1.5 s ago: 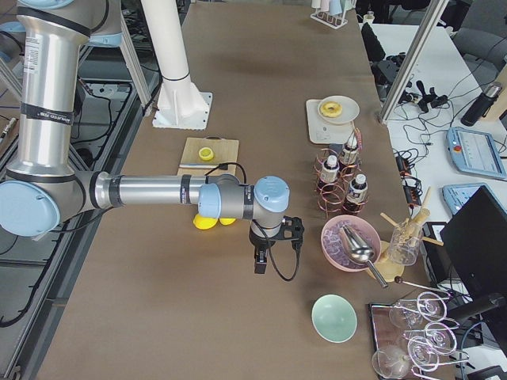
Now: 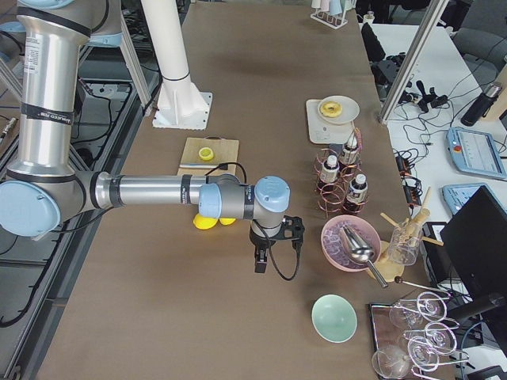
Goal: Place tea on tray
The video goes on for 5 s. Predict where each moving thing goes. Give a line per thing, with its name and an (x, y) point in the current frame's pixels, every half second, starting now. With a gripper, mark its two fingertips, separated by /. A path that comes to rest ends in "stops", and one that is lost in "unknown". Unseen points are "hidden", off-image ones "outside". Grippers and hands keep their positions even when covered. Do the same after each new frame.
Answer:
robot's right gripper: (259, 242)/(258, 268) (261, 240)/(261, 266) (275, 214)/(278, 240) (293, 179)/(301, 201) (306, 149)/(312, 168) (317, 150)/(322, 167) (327, 153)/(331, 169) (329, 154)/(333, 167) (330, 154)/(333, 167) stops

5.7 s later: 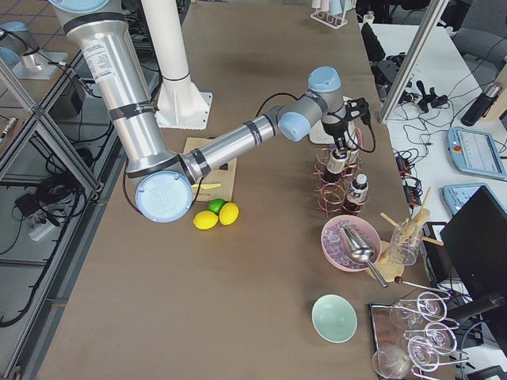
dark tea bottle with white cap: (334, 165) (331, 146) (328, 126) (311, 104) (295, 89) (285, 92) (276, 94) stops
robot's left gripper: outside outside outside outside outside outside outside outside/(284, 0) outside/(284, 1) outside/(289, 3) (298, 23)/(295, 27)
robot's right gripper: (341, 146)/(343, 153) (340, 132)/(342, 139) (338, 102)/(340, 109) (320, 77)/(320, 83) (296, 63)/(296, 68) (281, 69)/(281, 73) (279, 75)/(279, 79) (279, 75)/(278, 79) (279, 75)/(278, 83) (288, 70)/(287, 82) (297, 88)/(298, 102)

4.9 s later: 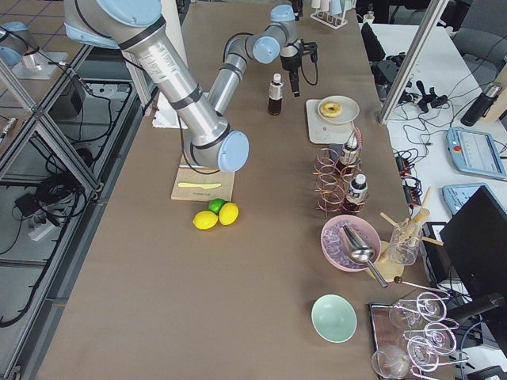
robot's left gripper: (298, 17)/(295, 21) (294, 44)/(293, 50) (281, 62)/(280, 71) (277, 67)/(275, 77) (276, 70)/(274, 80) (274, 73)/(273, 83) (274, 74)/(273, 83) (276, 74)/(275, 83) (277, 75)/(276, 83) (278, 77)/(277, 82) (283, 72)/(282, 75)
robot's right gripper: (295, 82)/(296, 96) (302, 114)/(306, 130) (303, 143)/(308, 161) (299, 156)/(305, 176) stops

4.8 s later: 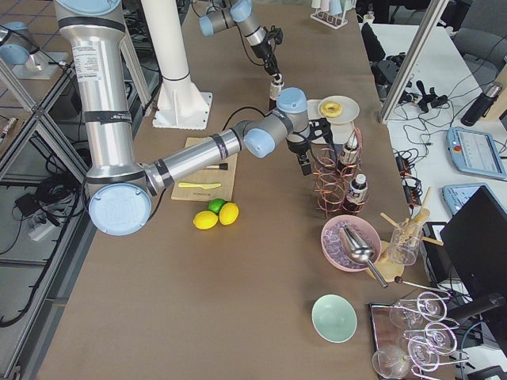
dark tea bottle with white cap: (276, 94) (291, 88) (310, 96) (330, 105) (338, 111) (337, 115) (335, 119) stops
robot's left gripper: (279, 76)/(278, 80) (292, 68)/(292, 72) (324, 73)/(325, 78) (341, 82)/(343, 86) (344, 90)/(346, 94) (341, 95)/(343, 100) (340, 97)/(342, 101) (340, 97)/(341, 102) (340, 98)/(341, 103) (341, 95)/(343, 104) (342, 74)/(345, 84)
robot's right gripper: (300, 154)/(306, 174) (300, 154)/(306, 174) (299, 157)/(305, 176) (294, 178)/(297, 200) (284, 206)/(287, 229) (283, 209)/(286, 232) stops

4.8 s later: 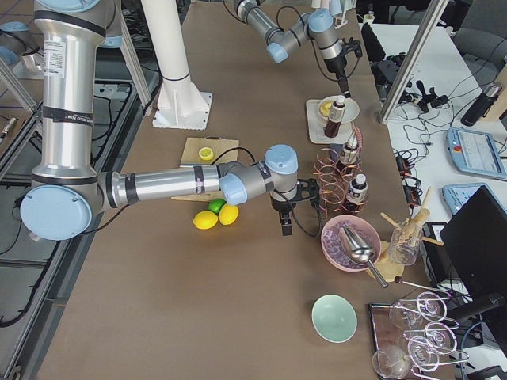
robot's left gripper: (345, 86)/(347, 98) (330, 58)/(331, 67) (314, 22)/(312, 32) outside/(302, 3) outside outside outside/(266, 3) stops
robot's right gripper: (283, 209)/(286, 232) (280, 215)/(283, 238) (271, 237)/(274, 262) (273, 242)/(277, 267) (272, 239)/(275, 265) (273, 236)/(276, 262) (273, 235)/(277, 262) (273, 236)/(276, 262) (274, 234)/(277, 260) stops

